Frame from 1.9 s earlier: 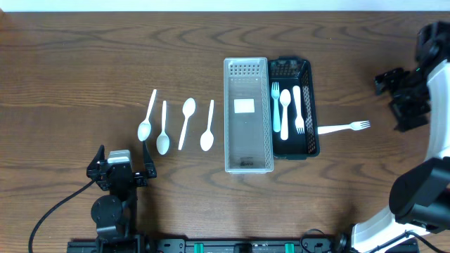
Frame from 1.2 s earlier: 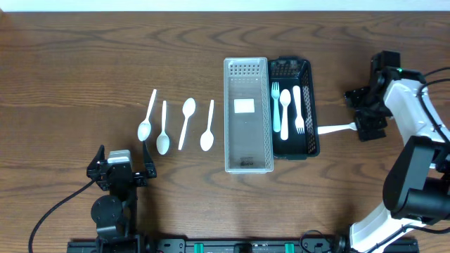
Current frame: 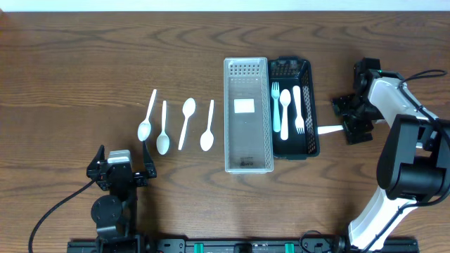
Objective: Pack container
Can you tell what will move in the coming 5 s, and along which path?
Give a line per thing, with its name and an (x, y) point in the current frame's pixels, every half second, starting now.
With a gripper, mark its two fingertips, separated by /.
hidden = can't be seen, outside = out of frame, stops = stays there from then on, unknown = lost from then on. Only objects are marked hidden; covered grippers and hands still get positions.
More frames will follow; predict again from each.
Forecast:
white plastic fork: (344, 128) (344, 128) (349, 106) (354, 84) (314, 91) (293, 110) (292, 114) stops
robot's left gripper: (104, 146)/(143, 143) (104, 146)/(143, 143) (104, 146)/(143, 143) (104, 146)/(143, 143) (104, 146)/(143, 143) (104, 146)/(143, 143) (104, 146)/(143, 143) (104, 146)/(143, 143) (104, 145)/(143, 142) (110, 150)/(147, 147) (105, 122)/(144, 122)
robot's right gripper: (338, 115)/(350, 143) (339, 117)/(348, 141) (343, 128)/(343, 129) (355, 80)/(356, 81) (307, 76)/(312, 77) (289, 84)/(326, 84) (357, 65)/(399, 73) (435, 71)/outside (401, 93)/(433, 114) (395, 99)/(428, 120) (395, 100)/(427, 121)

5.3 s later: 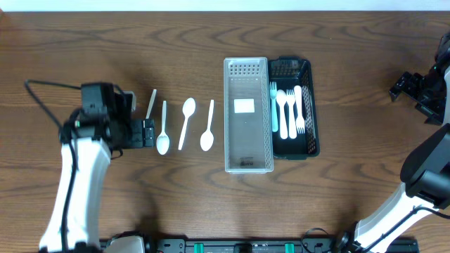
white plastic spoon: (147, 117) (147, 117) (147, 117) (147, 117) (147, 117) (147, 117) (147, 117) (147, 117) (142, 117) (151, 90) (206, 85)
robot's left gripper: (115, 133)/(150, 133) (107, 109)/(143, 111) (117, 113)/(150, 117) (120, 110)/(151, 114) (124, 116)/(154, 121) (125, 114)/(154, 119) (126, 116)/(155, 122) (132, 115)/(150, 119) (140, 116)/(141, 116) (140, 92)/(141, 92) (215, 82)/(216, 82)

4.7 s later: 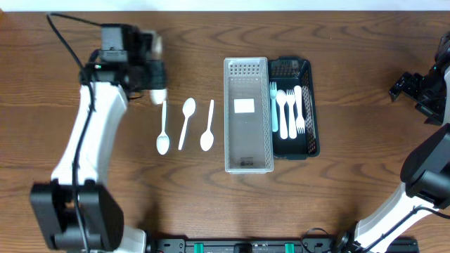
white plastic spoon: (157, 72) (238, 94) (253, 129) stops
white plastic spoon: (163, 129) (163, 129) (163, 129) (163, 129) (163, 129) (163, 130) (161, 131) (158, 132) (158, 125) (179, 94) (238, 109)
robot's left gripper: (160, 72)/(161, 72) (238, 93)/(239, 93) (232, 89)/(261, 94) (133, 94)/(169, 91) (121, 118)/(155, 115) (137, 125)/(168, 124) (140, 129)/(170, 130) (152, 129)/(161, 129) (156, 130)/(157, 130) (182, 89)/(183, 89) (236, 101)/(251, 103)

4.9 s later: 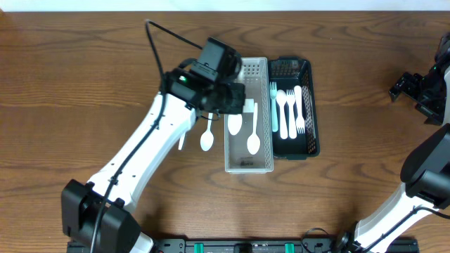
white plastic spoon: (236, 104) (246, 131) (246, 131) (246, 131) (246, 131) (246, 131) (246, 131) (246, 131) (246, 131) (244, 131) (240, 131)
white plastic spoon: (186, 122) (186, 122) (186, 122) (186, 122) (186, 122) (186, 122) (187, 119) (188, 101) (189, 83) (220, 98) (259, 129)
robot's left gripper: (235, 100)/(243, 102) (227, 89)/(250, 93) (146, 101)/(174, 103) (157, 111)/(183, 114) (165, 121)/(190, 123) (167, 124)/(191, 126) (168, 122)/(192, 124) (179, 124)/(180, 124) (180, 102)/(181, 102) (230, 85)/(233, 85) (238, 86)/(264, 89)

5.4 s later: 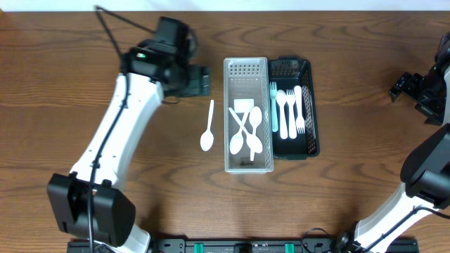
white plastic spoon: (208, 127) (208, 127) (208, 127) (208, 127) (208, 127) (208, 127) (208, 127) (205, 127) (199, 127) (197, 94) (234, 102)
robot's left gripper: (174, 87)/(204, 87) (160, 111)/(190, 111) (171, 117)/(199, 119) (179, 120)/(205, 124) (187, 119)/(213, 123) (191, 117)/(217, 125) (189, 115)/(215, 122) (188, 122)/(212, 128) (199, 125)/(200, 125) (193, 92)/(194, 92) (240, 95)/(241, 96)

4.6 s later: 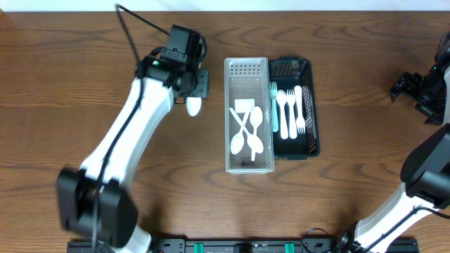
white plastic spoon: (197, 86) (243, 106) (244, 134) (244, 139) stops
robot's left gripper: (197, 83)/(198, 83) (242, 98)/(249, 100) (215, 80)/(245, 83) (137, 80)/(178, 83) (91, 170)/(140, 169) (77, 223)/(126, 217) (84, 177)/(136, 182) (96, 138)/(141, 140) (103, 144)/(145, 144) (110, 148)/(149, 148) (110, 148)/(149, 148)

